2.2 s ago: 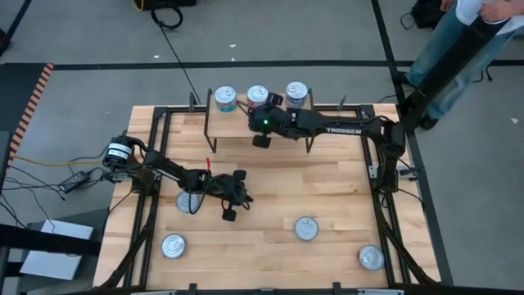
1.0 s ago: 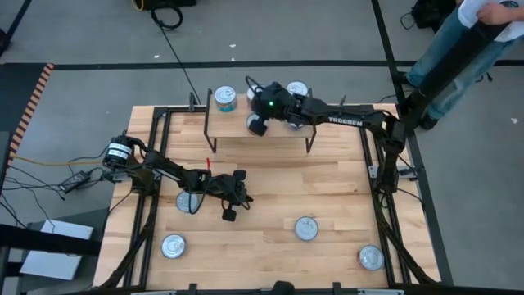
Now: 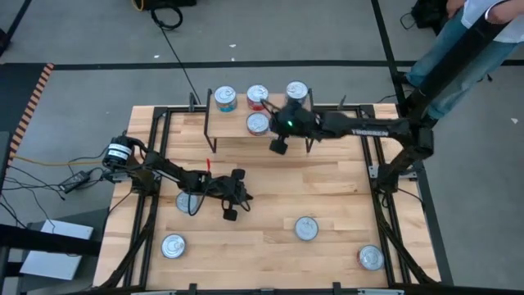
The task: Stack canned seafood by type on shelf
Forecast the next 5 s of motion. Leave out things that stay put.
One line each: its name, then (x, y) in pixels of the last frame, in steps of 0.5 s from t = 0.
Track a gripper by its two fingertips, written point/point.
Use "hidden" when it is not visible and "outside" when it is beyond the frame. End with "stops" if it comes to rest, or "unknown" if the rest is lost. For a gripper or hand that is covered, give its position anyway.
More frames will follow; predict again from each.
teal-labelled seafood can: (187, 202) (187, 202) (187, 202) hidden hidden hidden hidden hidden (243, 227) (250, 222) (255, 218)
robot's left gripper: (253, 198)/(253, 199) (249, 201)/(248, 201) (219, 218)/(219, 218) (197, 215)/(197, 216) (190, 205)/(192, 211) (191, 206)/(192, 210) (200, 212)/(200, 213) (221, 228)/(221, 228) (236, 234)/(236, 234) (245, 220)/(245, 220) (249, 223)/(249, 223)
robot's right gripper: (271, 125)/(271, 125) (283, 173)/(283, 173) (288, 203)/(288, 203) (287, 204)/(287, 204) (287, 203)/(287, 203) (287, 203)/(287, 203) (287, 203)/(287, 203) (287, 203)/(287, 203) (287, 203)/(287, 203) (284, 207)/(284, 207) (273, 213)/(273, 212)

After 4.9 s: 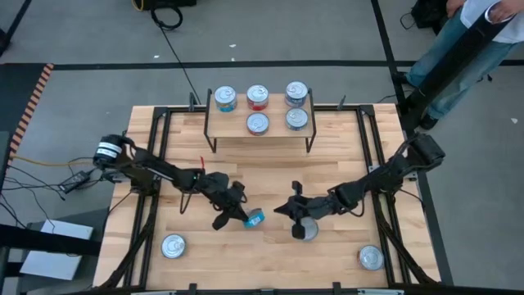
teal-labelled seafood can: (255, 218) (259, 220) (261, 214) (263, 211) (263, 211) (263, 211) (264, 211) (265, 209) (266, 206) stops
robot's left gripper: (248, 220)/(248, 220) (252, 221)/(252, 221) (254, 216)/(254, 216) (255, 211)/(255, 213) (257, 207)/(255, 213) (257, 209)/(254, 218) (253, 206)/(251, 216) (250, 212)/(248, 222) (248, 207)/(247, 217) (251, 203)/(252, 215) (259, 195)/(259, 211)
robot's right gripper: (274, 211)/(274, 211) (271, 212)/(271, 209) (269, 215)/(269, 204) (269, 212)/(270, 198) (271, 212)/(272, 199) (274, 223)/(273, 214) (275, 223)/(274, 222) (271, 230)/(270, 230) (259, 220)/(259, 219) (262, 214)/(262, 214) (274, 220)/(274, 219)

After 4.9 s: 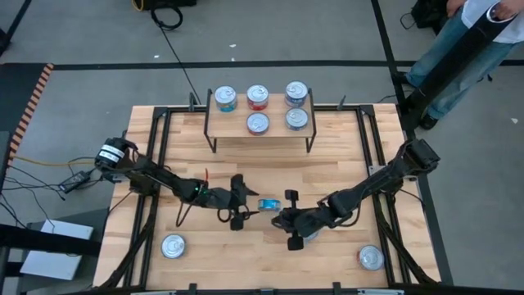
teal-labelled seafood can: (269, 205) (270, 205) (271, 206) (269, 202) (245, 168) (230, 138) (224, 125) (223, 124) (223, 125) (224, 126) hidden
robot's left gripper: (258, 195)/(259, 212) (266, 197)/(265, 213) (265, 202)/(264, 212) (264, 199)/(264, 207) (240, 168)/(241, 176) (225, 134)/(227, 142) (221, 125)/(223, 132) (220, 122)/(222, 130) (223, 125)/(224, 136) (225, 126)/(227, 139) (227, 122)/(230, 136)
robot's right gripper: (272, 221)/(272, 220) (279, 219)/(279, 219) (281, 220)/(282, 220) (283, 221)/(283, 221) (283, 216)/(284, 216) stops

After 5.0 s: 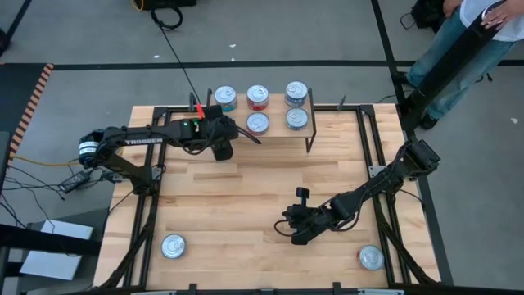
dark blue-labelled seafood can: (173, 246) (173, 246) (173, 246) (173, 246) (173, 246) (173, 246) (173, 246) (173, 246) (174, 247) (192, 234) (219, 214)
robot's left gripper: (227, 122)/(230, 136) (227, 119)/(231, 132) (225, 135)/(225, 136) (223, 126)/(223, 127) (226, 126)/(226, 126) (228, 149)/(228, 149) (205, 200)/(205, 200) (180, 237)/(180, 237) (177, 237)/(177, 237) (195, 223)/(195, 223) (224, 205)/(224, 205)

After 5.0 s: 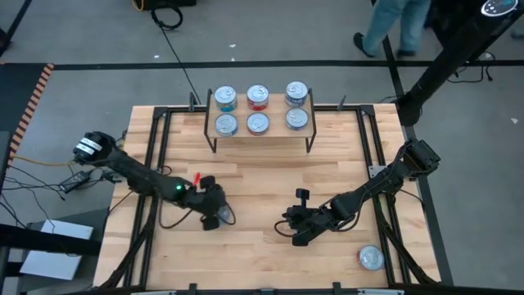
dark blue-labelled seafood can: (219, 214) (242, 202) (251, 195) (251, 195) (251, 195) (249, 191) (248, 191) (247, 193) (248, 193) (253, 191) (254, 191)
robot's left gripper: (224, 205)/(224, 205) (251, 192)/(251, 192) (260, 185)/(260, 186) (241, 180)/(241, 181) (241, 177)/(241, 177) (247, 181)/(247, 181) (246, 183)/(246, 183) (246, 189)/(246, 189) (245, 192)/(245, 193) stops
robot's right gripper: (283, 216)/(283, 215) (283, 216)/(283, 215) (285, 215)/(285, 215) (264, 218)/(264, 217) (258, 209)/(258, 209) (255, 201)/(255, 201) (253, 196)/(253, 195) (250, 193)/(250, 193) (250, 189)/(251, 187) (254, 196)/(254, 185) (260, 192)/(259, 177)

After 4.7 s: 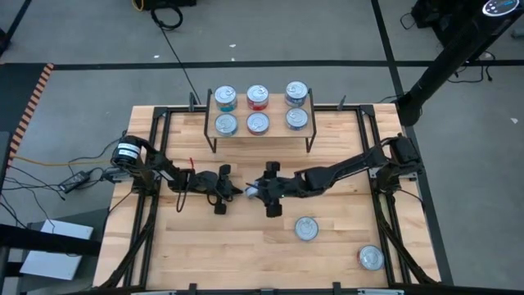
dark blue-labelled seafood can: (255, 191) (254, 191) (253, 191) (251, 192) (253, 191) (255, 190) (256, 192) (258, 194) (265, 187) (277, 168) (289, 148)
robot's right gripper: (256, 195)/(256, 180) (260, 193)/(258, 179) (258, 193)/(256, 180) (255, 197)/(253, 182) (254, 196)/(252, 181) (256, 196)/(254, 181) (257, 194)/(255, 186) (259, 197)/(257, 189) (265, 190)/(264, 181) (275, 177)/(275, 169) (289, 156)/(291, 148)

